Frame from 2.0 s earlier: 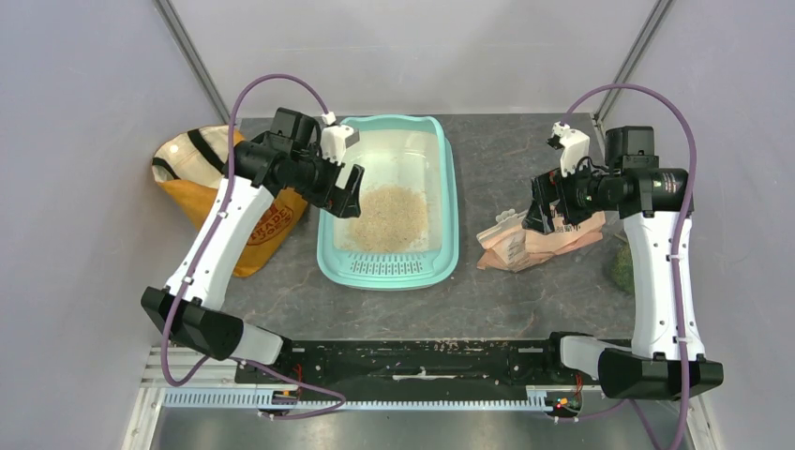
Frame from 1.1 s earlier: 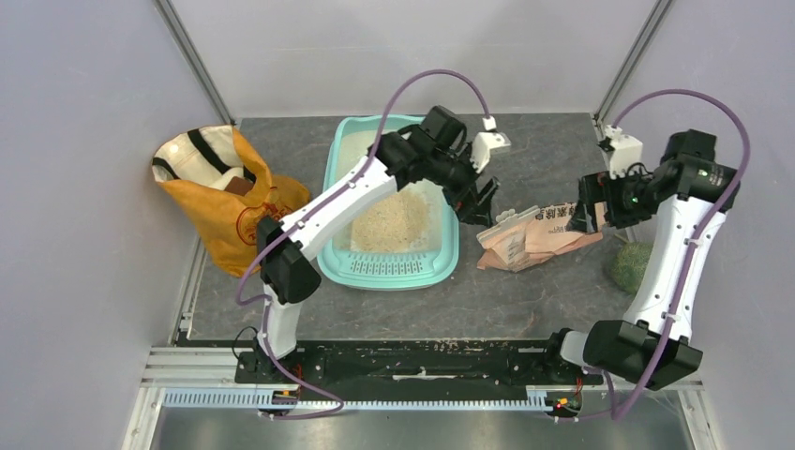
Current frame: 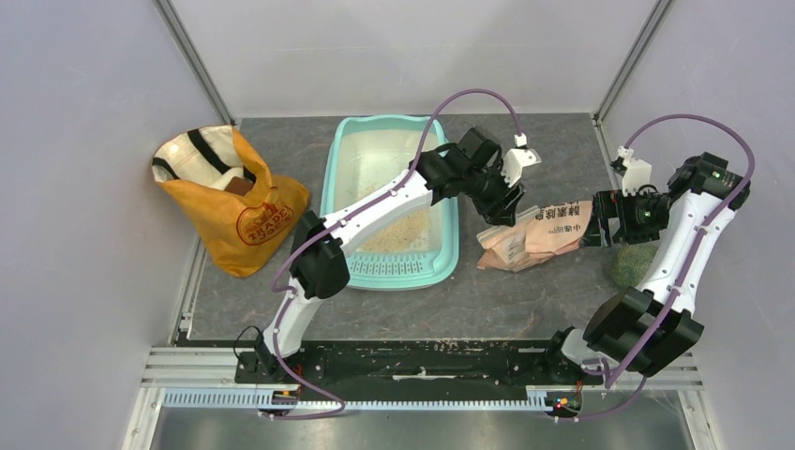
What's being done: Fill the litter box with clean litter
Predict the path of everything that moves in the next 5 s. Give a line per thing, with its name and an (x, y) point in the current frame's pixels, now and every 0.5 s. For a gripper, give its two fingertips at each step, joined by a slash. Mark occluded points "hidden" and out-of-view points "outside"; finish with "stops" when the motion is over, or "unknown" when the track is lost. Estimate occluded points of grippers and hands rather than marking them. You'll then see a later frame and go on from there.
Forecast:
long bag clip: (507, 224) (507, 224) (507, 224) (510, 221) (504, 213) (493, 270) hidden hidden hidden hidden (487, 306)
robot's left gripper: (507, 211)/(514, 224) (508, 214)/(514, 224) (506, 220)/(511, 228) (509, 224)/(509, 224) (512, 197)/(512, 197) (487, 288)/(487, 288) (495, 293)/(495, 293) (488, 296)/(488, 296) (486, 294)/(487, 313) (492, 285)/(496, 312) (478, 200)/(492, 223)
robot's right gripper: (581, 244)/(612, 239) (581, 243)/(611, 239) (581, 243)/(611, 239) (580, 242)/(610, 238) (580, 232)/(609, 229) (584, 195)/(614, 196) (583, 192)/(611, 196) (583, 194)/(611, 198) (582, 195)/(611, 198) (585, 196)/(614, 198) (584, 217)/(613, 216)

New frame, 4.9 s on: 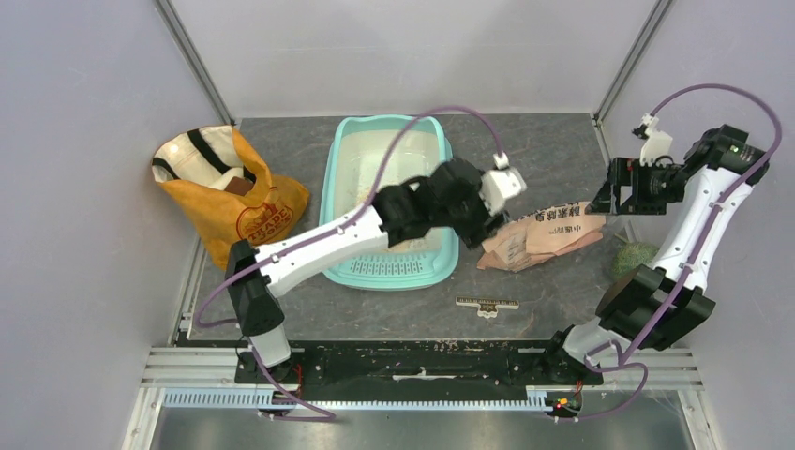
robot's left gripper: (483, 212)/(496, 236) (477, 190)/(492, 212) (478, 195)/(493, 216) (473, 199)/(490, 217) (471, 208)/(488, 225) (474, 218)/(485, 250) (532, 261)/(529, 287) (550, 252)/(547, 272) (548, 246)/(546, 262) (546, 248)/(546, 248) (555, 223)/(555, 223)
robot's right gripper: (588, 210)/(617, 210) (556, 259)/(580, 228) (554, 271)/(572, 237) (559, 258)/(576, 229) (575, 227)/(575, 227) (595, 197)/(622, 187) (588, 209)/(612, 216) (588, 209)/(612, 216) (588, 207)/(612, 213) (586, 209)/(608, 210) (594, 216)/(617, 195)

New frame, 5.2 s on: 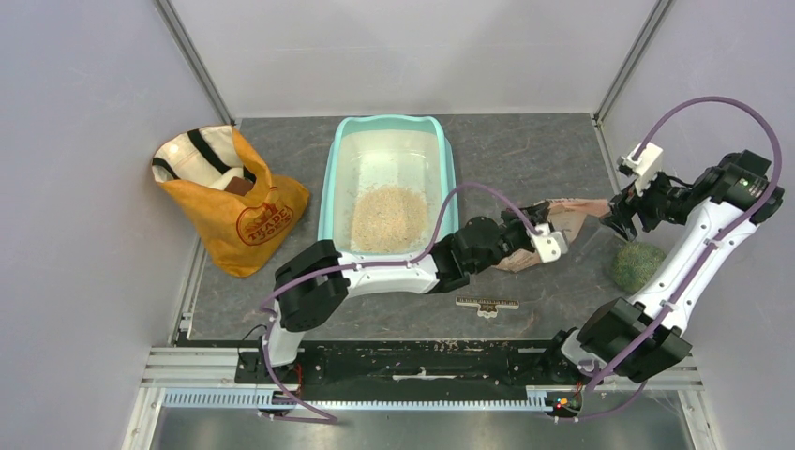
robot's left gripper: (550, 205)/(550, 205) (553, 195)/(553, 195) (557, 199)/(557, 199) (555, 200)/(556, 202) (490, 202)/(506, 233) (486, 218)/(499, 245) (498, 209)/(506, 227) (519, 230)/(515, 259) (527, 219)/(522, 247) (511, 224)/(510, 251) (505, 227)/(505, 253)
robot's right gripper: (601, 218)/(622, 192) (595, 217)/(612, 183) (562, 219)/(572, 185) (563, 209)/(563, 209) (565, 196)/(565, 196) stops

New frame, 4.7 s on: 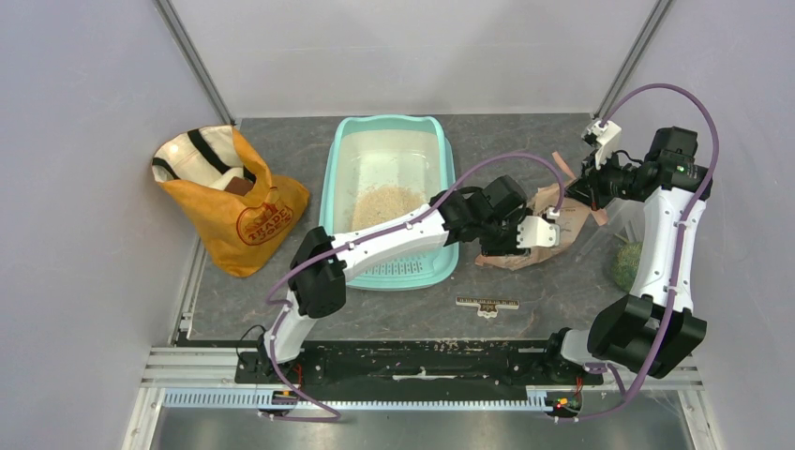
pink litter bag: (539, 226) (536, 221) (532, 216) (523, 207) (511, 203) stops
robot's left gripper: (507, 232)/(507, 251) (508, 232)/(508, 243) (509, 237)/(509, 237) (496, 216)/(496, 216) (494, 213)/(494, 213) (495, 209)/(494, 218) (468, 169)/(478, 183) (465, 198)/(481, 209) (475, 181)/(493, 192) (488, 191)/(488, 191) (484, 190)/(484, 190)
robot's right gripper: (565, 190)/(565, 190) (564, 190)/(564, 190) (558, 185)/(558, 185) (541, 165)/(541, 165) (515, 171)/(515, 171) (513, 179)/(513, 179) (521, 180)/(521, 180) (521, 180)/(521, 180) (524, 180)/(524, 180) (528, 184)/(531, 181) (549, 186)/(549, 186)

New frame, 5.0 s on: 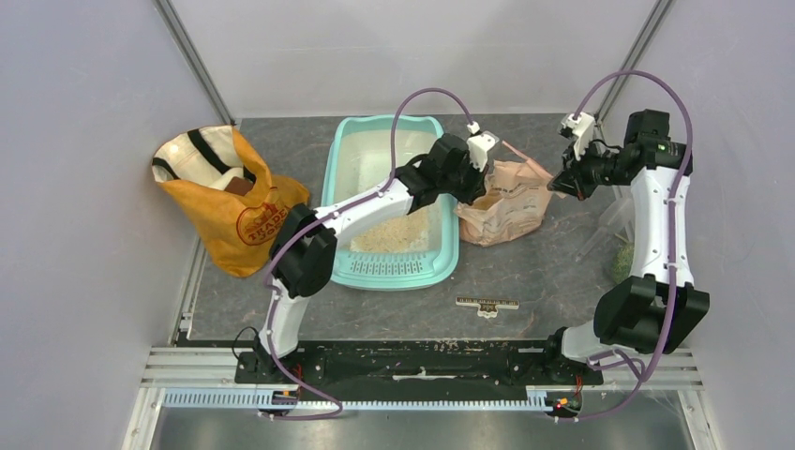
robot's left gripper: (484, 191)/(484, 191) (482, 194)/(482, 194) (482, 191)/(482, 191) (486, 174)/(486, 174) (483, 193)/(483, 193) (479, 163)/(490, 176) (465, 154)/(480, 171) (456, 138)/(472, 157) (452, 129)/(470, 149) (448, 127)/(467, 147) (446, 125)/(465, 145)
robot's right gripper: (550, 185)/(550, 185) (548, 178)/(548, 178) (553, 167)/(553, 167) (554, 150)/(554, 150) (550, 171)/(550, 171) (545, 174)/(559, 154) (549, 159)/(572, 139) (595, 153)/(625, 158) (601, 219)/(625, 229) (591, 231)/(612, 239) (587, 238)/(598, 242)

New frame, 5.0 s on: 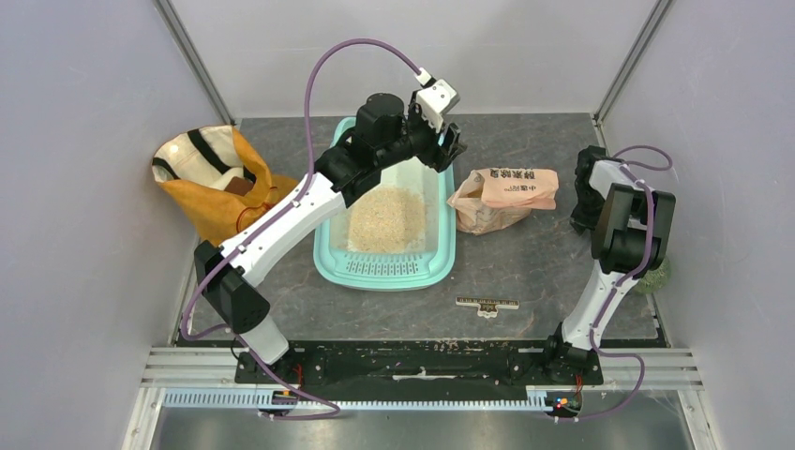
clear plastic scoop: (609, 226) (623, 163) (632, 104) (595, 81) (572, 100) (567, 106) (560, 108) (536, 113) (512, 118) (501, 145) (503, 179)
robot's left gripper: (445, 126)/(465, 145) (439, 126)/(460, 145) (441, 130)/(464, 148) (481, 116)/(499, 126) (511, 131)/(529, 133) (528, 122)/(539, 124) (533, 123)/(541, 125) (534, 124)/(539, 124) (509, 133)/(514, 134) (451, 146)/(454, 147) (453, 175)/(454, 177)
robot's right gripper: (588, 238)/(596, 242) (591, 209)/(599, 214) (614, 110)/(621, 117) (568, 86)/(570, 95) (548, 104)/(549, 113) (545, 109)/(545, 119) (541, 111)/(541, 121) (539, 112)/(539, 121) (534, 104)/(545, 136) (551, 148)/(580, 131) (538, 173)/(553, 156)

